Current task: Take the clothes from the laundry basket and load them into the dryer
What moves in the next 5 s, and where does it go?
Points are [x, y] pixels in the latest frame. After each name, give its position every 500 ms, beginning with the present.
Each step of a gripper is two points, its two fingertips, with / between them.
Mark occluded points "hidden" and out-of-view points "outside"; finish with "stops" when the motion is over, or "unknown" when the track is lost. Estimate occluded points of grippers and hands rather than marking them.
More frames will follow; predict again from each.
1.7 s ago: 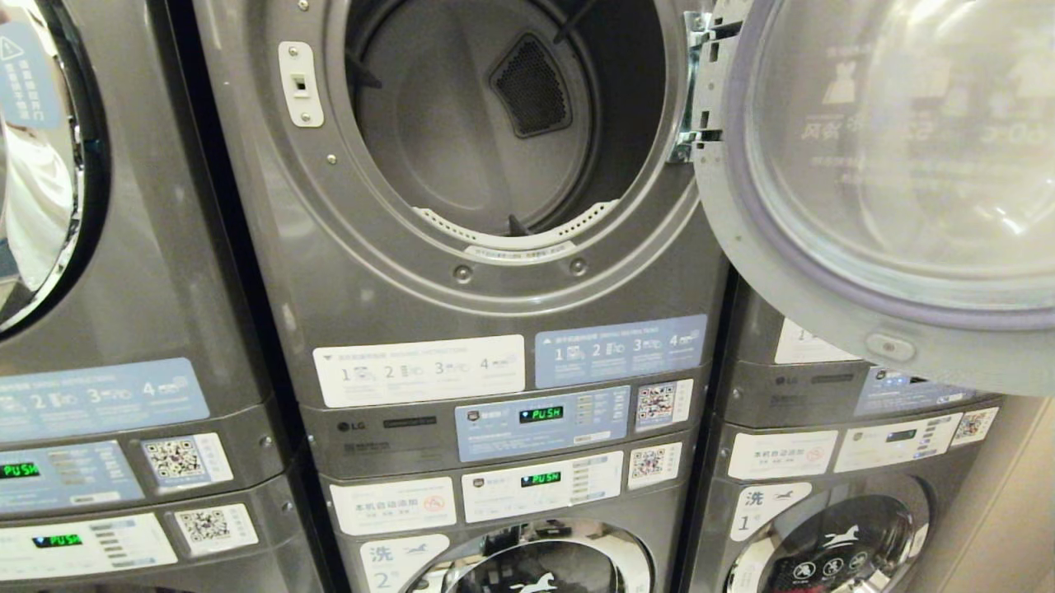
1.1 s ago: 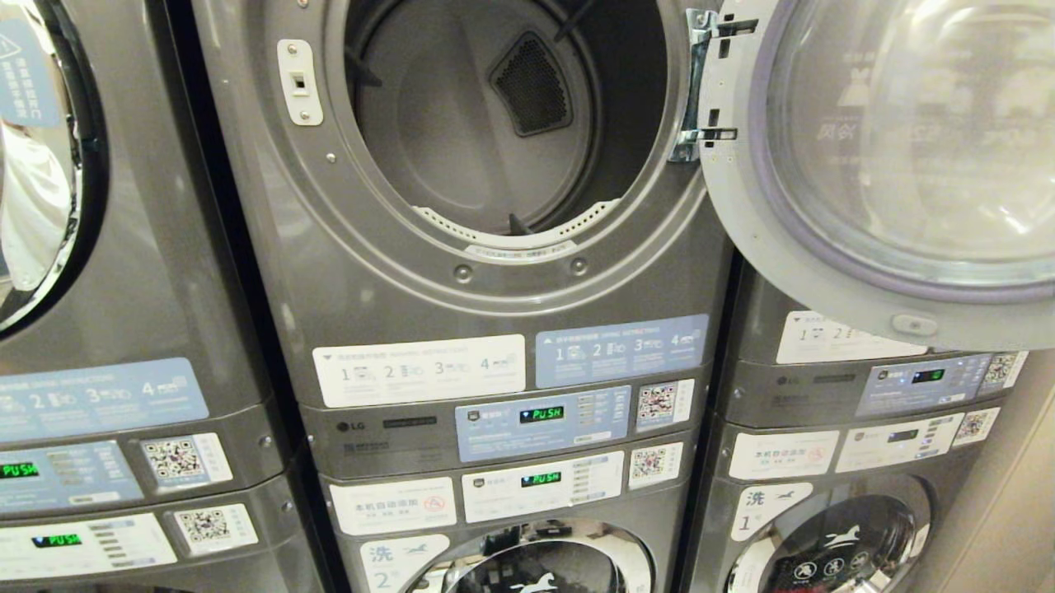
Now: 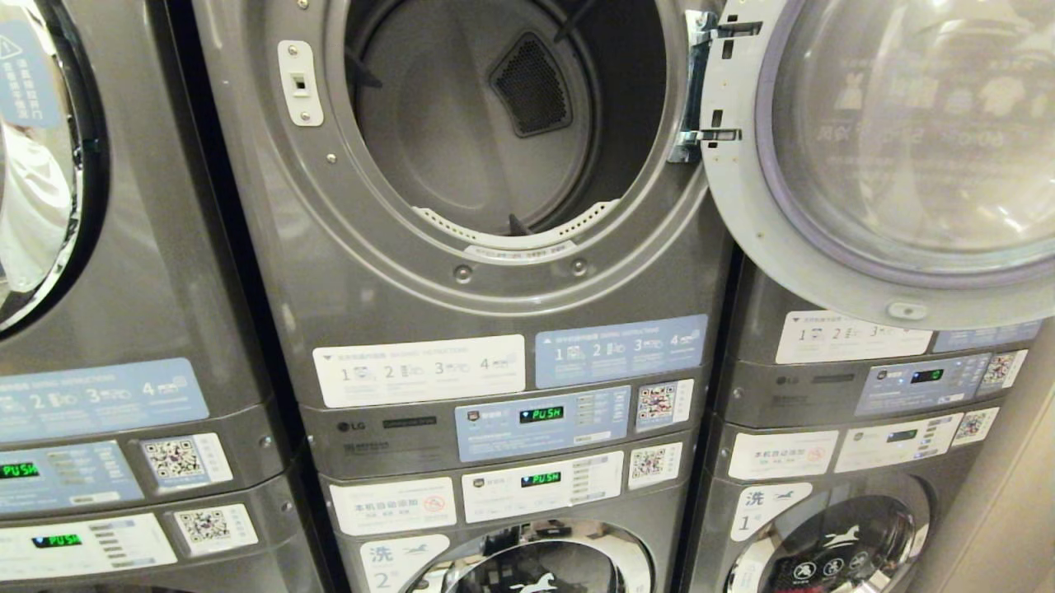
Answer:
round dryer door: [963, 87] [946, 86] [930, 86] [857, 86] [781, 86] [705, 87] [628, 88] [588, 89] [588, 87] [588, 81] [588, 73]

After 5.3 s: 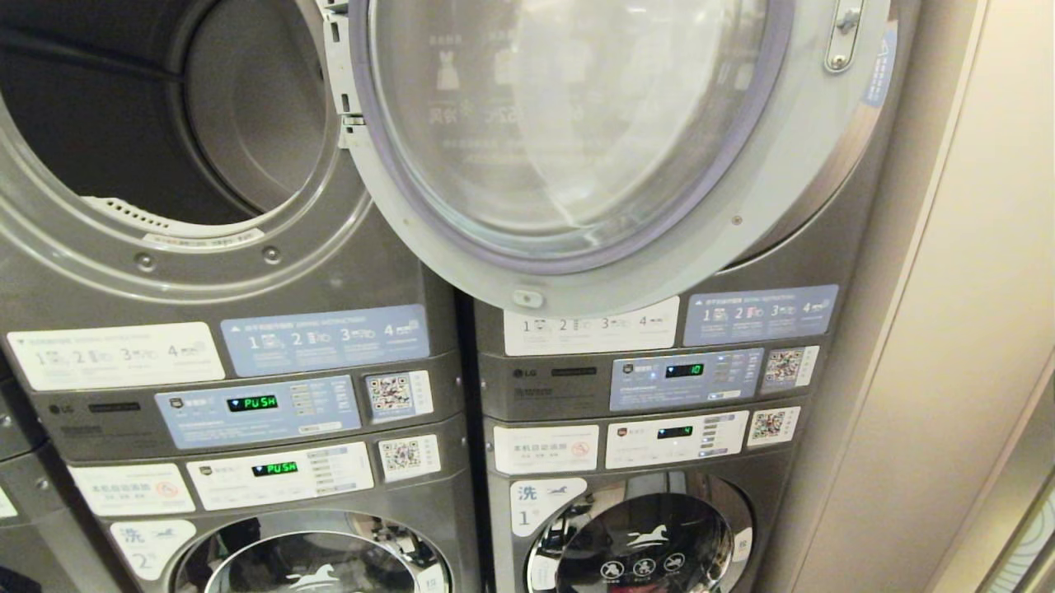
round dryer door: [588, 69] [589, 60] [590, 51] [590, 36] [590, 22] [589, 7] [587, 0] [585, 0] [582, 0] [578, 0] hidden

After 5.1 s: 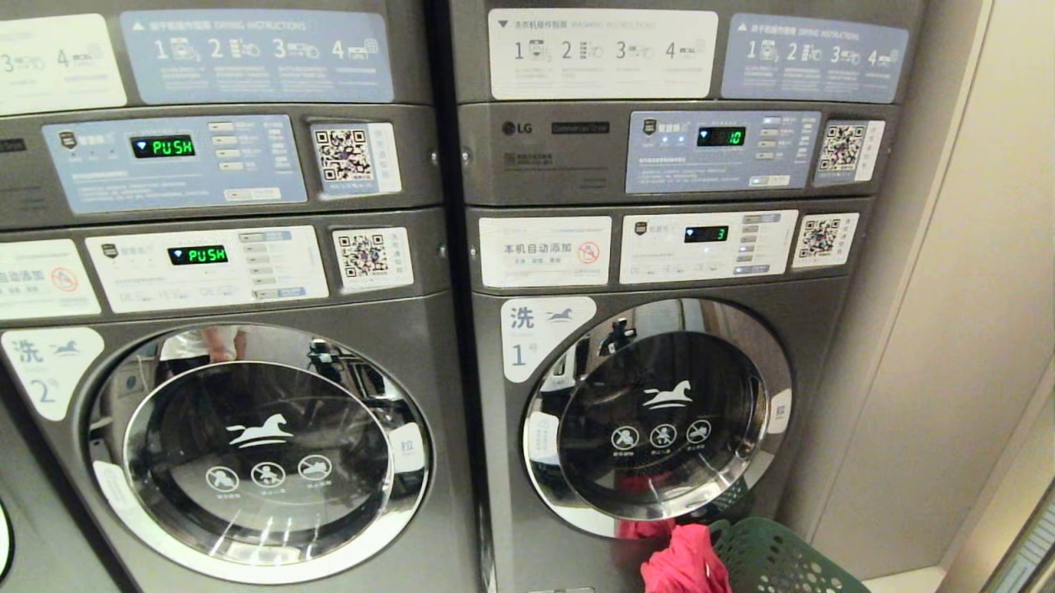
right gripper: outside outside outside [940, 565]/[940, 575] [818, 509]/[818, 519] [768, 486]/[768, 496] [772, 482]/[772, 492] [783, 481]/[783, 491] [796, 485]/[796, 495] [841, 510]/[840, 520] [918, 557]/[917, 567]

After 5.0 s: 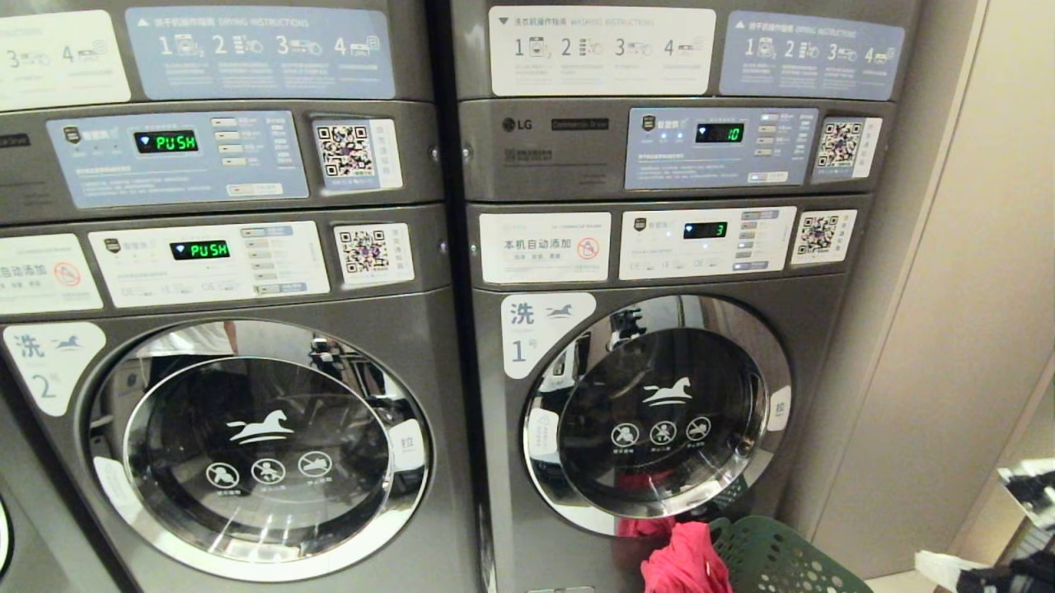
red garment: [686, 570] [686, 569] [688, 565] [693, 556] [702, 540] [708, 528] [711, 510] [716, 491] [720, 470] [729, 456] [740, 449]

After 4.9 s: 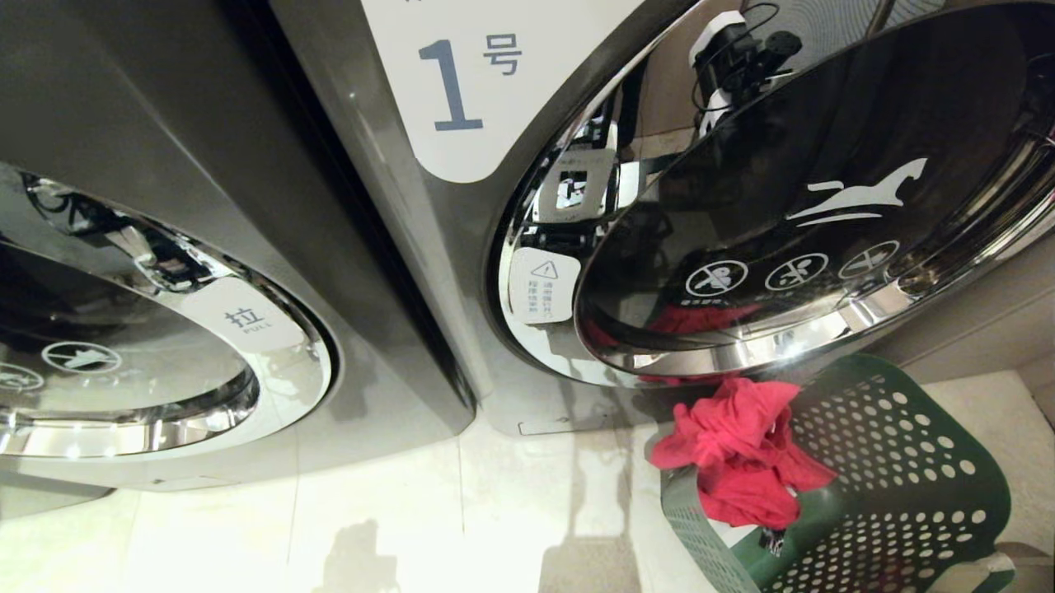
right gripper: outside outside outside outside [801, 527]/[800, 537] [749, 473]/[747, 481] [764, 424]/[733, 459] [766, 421]/[730, 460] [763, 426]/[733, 460] [764, 444]/[745, 467] [765, 462]/[757, 475]

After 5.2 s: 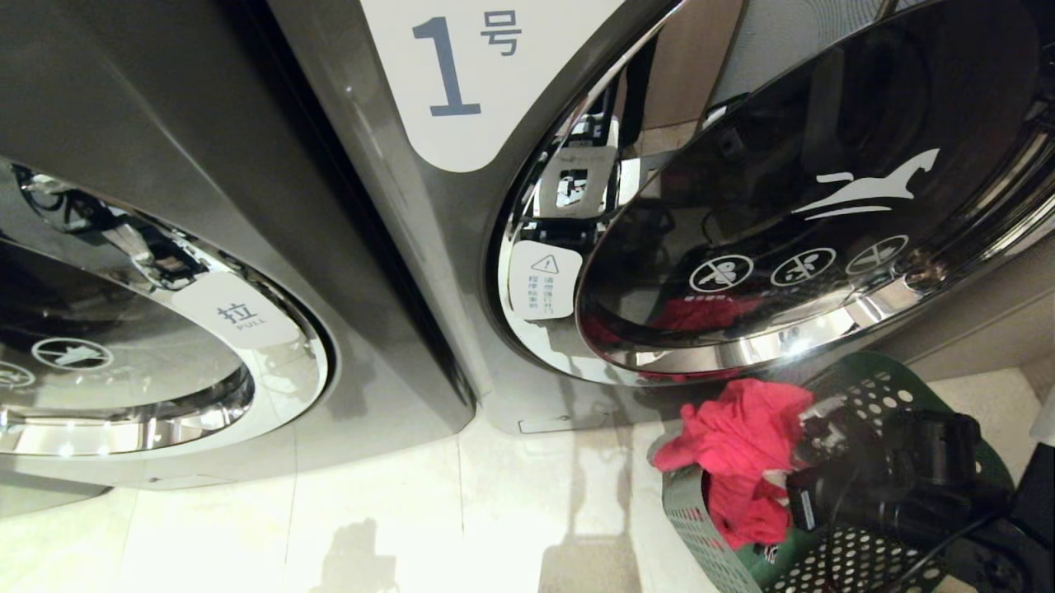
red garment: [742, 453] [811, 480] [881, 507] [881, 529] [881, 548] [900, 554] [904, 557] [906, 559] [911, 562] [920, 566] [926, 568]
right gripper: [765, 469]/[762, 478] [881, 504]/[877, 513] [997, 539]/[993, 549] outside outside outside outside outside outside outside outside

